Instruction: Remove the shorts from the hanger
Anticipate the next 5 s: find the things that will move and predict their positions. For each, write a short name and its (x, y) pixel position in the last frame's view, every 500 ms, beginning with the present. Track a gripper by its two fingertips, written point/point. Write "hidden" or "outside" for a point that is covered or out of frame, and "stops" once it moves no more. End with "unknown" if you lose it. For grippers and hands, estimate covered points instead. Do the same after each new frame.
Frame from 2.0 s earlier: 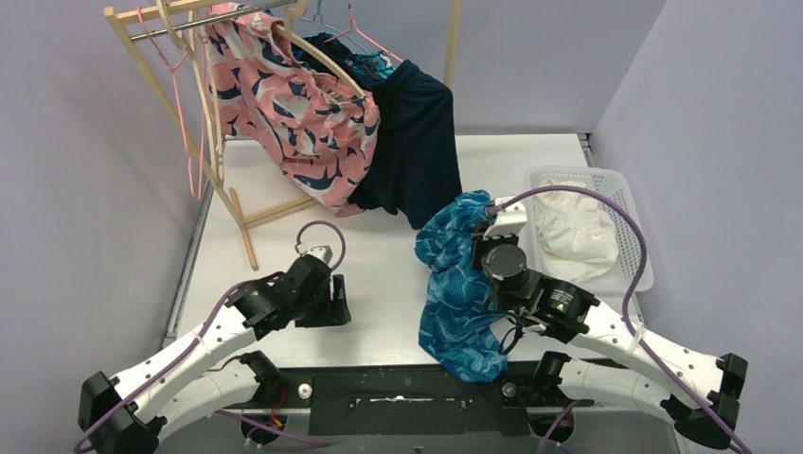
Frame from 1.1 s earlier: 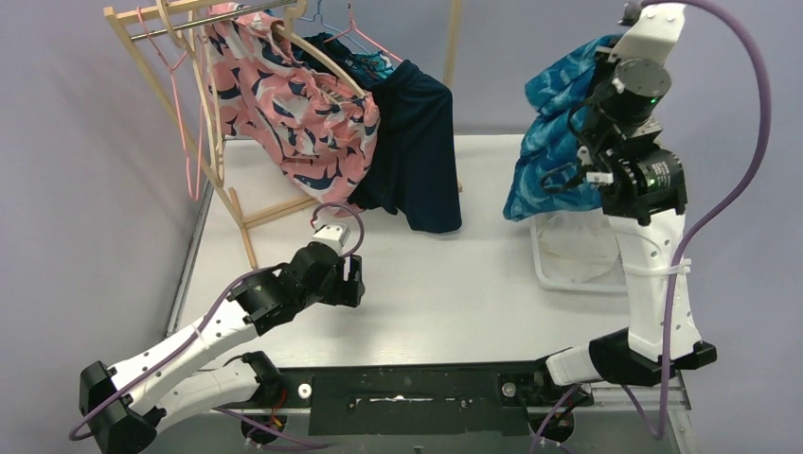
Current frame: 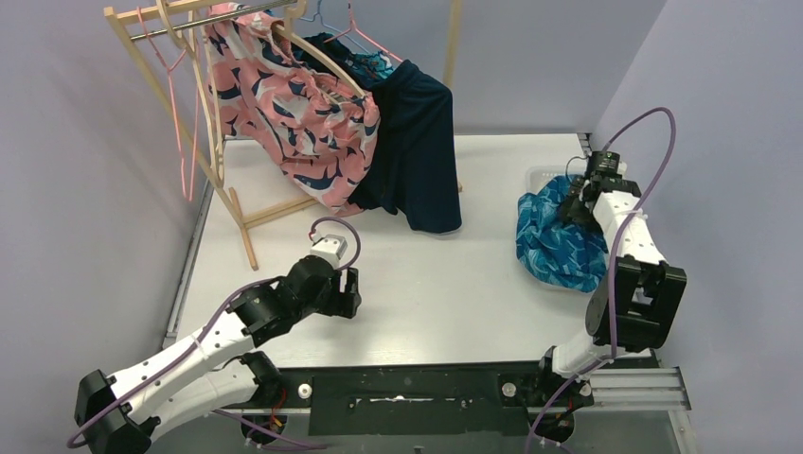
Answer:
blue patterned shorts: (563, 236) (562, 237) (554, 235) (548, 237) (547, 236) (560, 227) (559, 233) (567, 230) (567, 231) (562, 233) (556, 232)
white plastic basket: (587, 231) (585, 231) (574, 229) (573, 229) (573, 229) (573, 229) (573, 229) (571, 228) (573, 228) (572, 229) (566, 233)
robot's right gripper: (571, 221)/(592, 229) (542, 210)/(573, 222) (519, 239)/(524, 240) (511, 223)/(528, 227) (532, 222)/(532, 222) (577, 219)/(582, 221) (552, 191)/(581, 199) (503, 228)/(519, 225) (558, 195)/(558, 195) (533, 228)/(540, 229) (547, 178)/(570, 183)

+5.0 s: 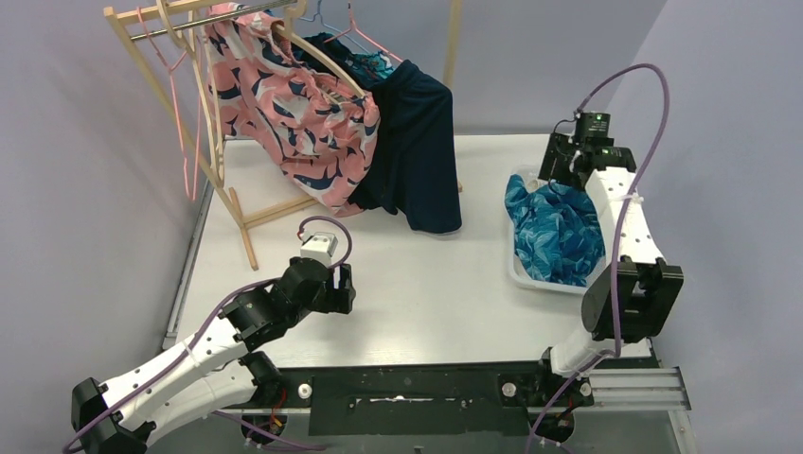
pink patterned shorts: (296, 112) (296, 112) (296, 112) (296, 112) (296, 112) (296, 112) (295, 112) (291, 112) (289, 110) (293, 115) (299, 131)
navy shorts: (394, 135) (394, 135) (394, 135) (394, 135) (394, 135) (394, 135) (393, 135) (390, 135) (379, 140) (376, 143) (384, 144)
robot's right gripper: (547, 178)/(570, 184) (525, 225)/(542, 229) (539, 185)/(570, 191) (478, 220)/(503, 225) (391, 201)/(424, 183) (364, 134)/(398, 120) (354, 105)/(380, 92) (352, 111)/(357, 107) (334, 115)/(341, 108) (330, 111)/(333, 109) (339, 95)/(342, 93)

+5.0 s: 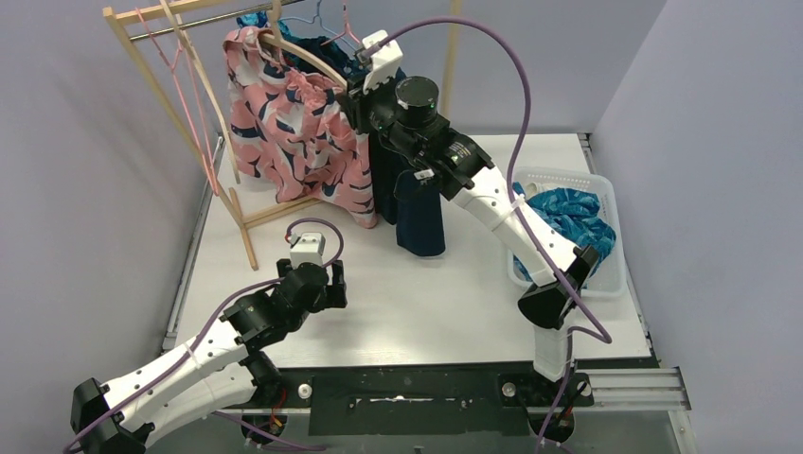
pink patterned shorts: (299, 130) (301, 133) (301, 137) (302, 138) (297, 155) (313, 166) (350, 221) (376, 259) (379, 260) (378, 265) (376, 268)
beige hanger: (287, 60) (289, 61) (286, 63) (287, 64) (289, 87) (303, 100) (343, 172) (359, 216) (361, 218) (359, 225) (359, 228)
wooden clothes rack: (289, 113) (289, 113) (289, 113) (289, 113) (289, 113) (292, 115) (319, 126) (369, 145) stops
navy shorts: (384, 144) (386, 142) (384, 145) (384, 144) (389, 147) (382, 147) (389, 162) (406, 191) stops
robot's left gripper: (311, 281)/(342, 283) (311, 281)/(342, 283) (307, 277)/(338, 278) (303, 275)/(334, 274) (303, 275)/(334, 273) (307, 275)/(337, 272) (331, 273)/(357, 272) (339, 270)/(364, 270) (342, 226)/(369, 223) (333, 194)/(357, 189) (347, 200)/(350, 199)
robot's right gripper: (338, 95)/(342, 93) (334, 90)/(338, 89) (331, 84)/(335, 83) (334, 87)/(337, 85) (343, 118)/(346, 116) (351, 113)/(354, 111) (410, 219)/(412, 217) (409, 231)/(412, 229) (414, 232)/(416, 231) (412, 236)/(414, 234) (406, 243)/(420, 230)

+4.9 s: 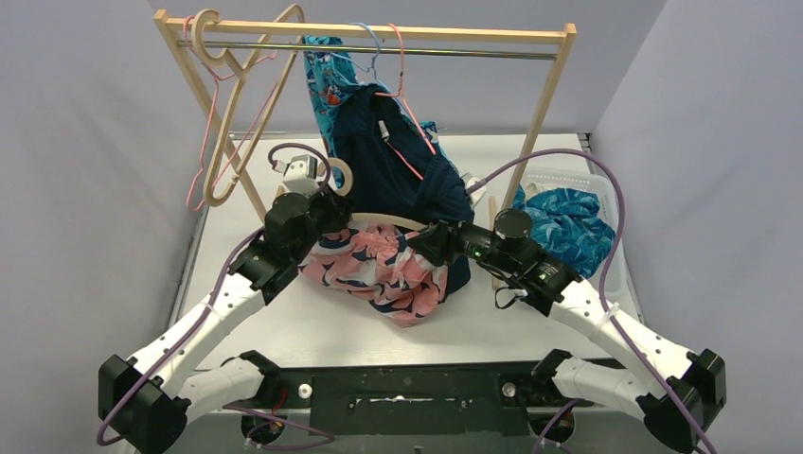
pink patterned shorts: (376, 267) (376, 272) (368, 281) (363, 288) (361, 293) (363, 295) (364, 295) (364, 289) stops
beige hanger: (359, 227) (359, 233) (353, 243) (351, 253) (351, 259) (352, 263) (355, 267) (363, 270) (364, 266) stops
navy shorts: (403, 186) (406, 184) (406, 187) (409, 177) (411, 168) (412, 163) (415, 167) stops
robot's left gripper: (348, 199)/(350, 199) (345, 204)/(349, 204) (343, 217)/(346, 218) (345, 229)/(349, 230) (347, 233)/(350, 234) (351, 239)/(354, 240) (356, 243)/(359, 244) (368, 243)/(371, 245) (364, 240)/(367, 241) (356, 238)/(360, 239) (355, 238)/(358, 239)
robot's right gripper: (409, 240)/(415, 233) (429, 255)/(450, 231) (458, 245)/(485, 244) (480, 210)/(507, 213) (466, 175)/(494, 171) (470, 187)/(501, 184) (488, 212)/(521, 217) (481, 233)/(505, 233) (438, 277)/(447, 273) (432, 285)/(446, 281) (437, 282)/(440, 281)

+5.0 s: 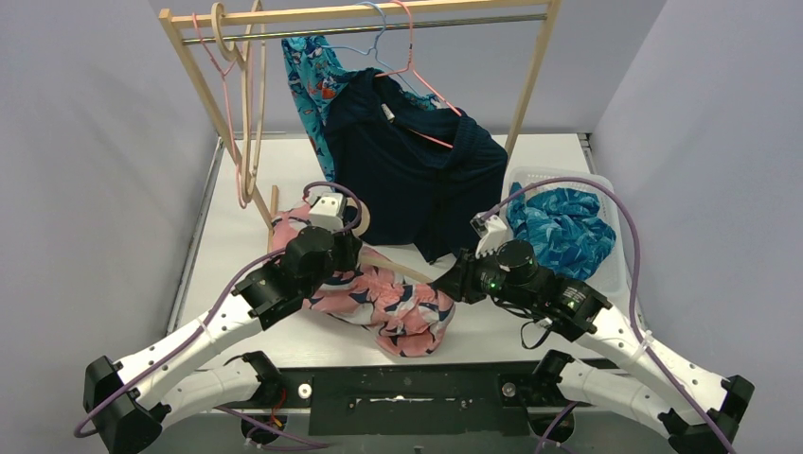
beige hanger: (360, 263) (361, 261) (360, 263) (359, 270) (360, 272) (367, 265) (380, 261) (394, 257) (401, 252) (418, 237) (411, 203)
robot's left gripper: (354, 239)/(358, 239) (346, 238)/(350, 238) (344, 237)/(348, 236) (346, 248)/(350, 248) (346, 248)/(350, 248) (341, 250)/(355, 249) (328, 268)/(348, 266) (328, 271)/(340, 268) (326, 273)/(335, 269) (311, 274)/(311, 274) (316, 283)/(316, 283)
robot's right gripper: (437, 282)/(440, 281) (457, 274)/(458, 274) (457, 286)/(459, 286) (450, 281)/(471, 277) (430, 295)/(441, 288) (439, 287)/(440, 286) (456, 280)/(456, 279) (477, 277)/(478, 276) (482, 261)/(483, 260) (491, 247)/(493, 246) (491, 224)/(492, 223)

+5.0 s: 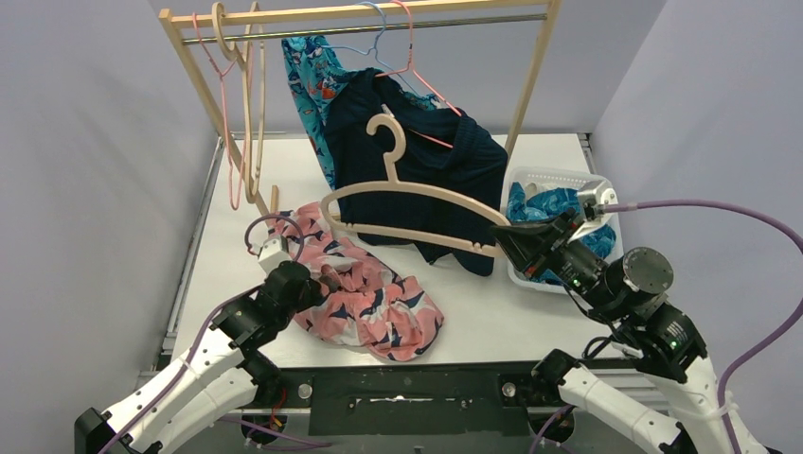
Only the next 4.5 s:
beige hanger: (410, 201) (372, 166) (338, 160) (341, 122) (327, 92) (305, 94) stops
robot's left gripper: (316, 283)/(316, 283) (320, 285)/(320, 285) (320, 285)/(320, 285) (320, 285)/(320, 285) (320, 286)/(320, 286) (321, 286)/(321, 286) (321, 288)/(326, 286) (321, 290)/(332, 286) (313, 291)/(335, 283) (292, 294)/(314, 280)
robot's right gripper: (491, 223)/(492, 222) (438, 194)/(440, 193) (407, 186)/(409, 185) (399, 172)/(401, 171) (373, 135)/(375, 134) (341, 165)/(367, 153) (437, 231)/(469, 223) (469, 259)/(501, 261) (397, 319)/(425, 297) (363, 310)/(380, 277)

